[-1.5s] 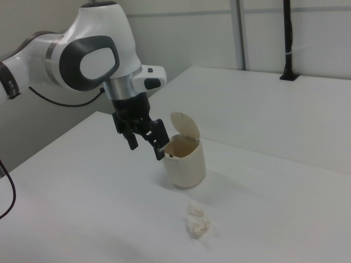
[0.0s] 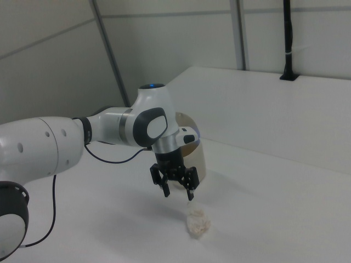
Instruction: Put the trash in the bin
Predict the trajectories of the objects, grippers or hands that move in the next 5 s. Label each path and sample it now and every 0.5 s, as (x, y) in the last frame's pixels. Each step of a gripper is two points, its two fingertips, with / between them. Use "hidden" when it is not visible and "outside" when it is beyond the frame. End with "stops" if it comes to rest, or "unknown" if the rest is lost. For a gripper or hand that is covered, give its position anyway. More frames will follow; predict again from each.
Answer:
crumpled white tissue: (197, 221) (196, 223) (195, 226) (194, 227) (193, 226) (190, 223) (183, 191) (176, 155) hidden hidden hidden
gripper: (191, 198)/(168, 195) (198, 209)/(186, 207) (207, 213)/(197, 211) (213, 217)/(191, 213) (209, 220)/(193, 217) (204, 220)/(201, 219) (201, 203)/(201, 203) (186, 149)/(186, 148) (187, 124)/(185, 124) (193, 133)/(177, 131) (185, 133)/(160, 129)

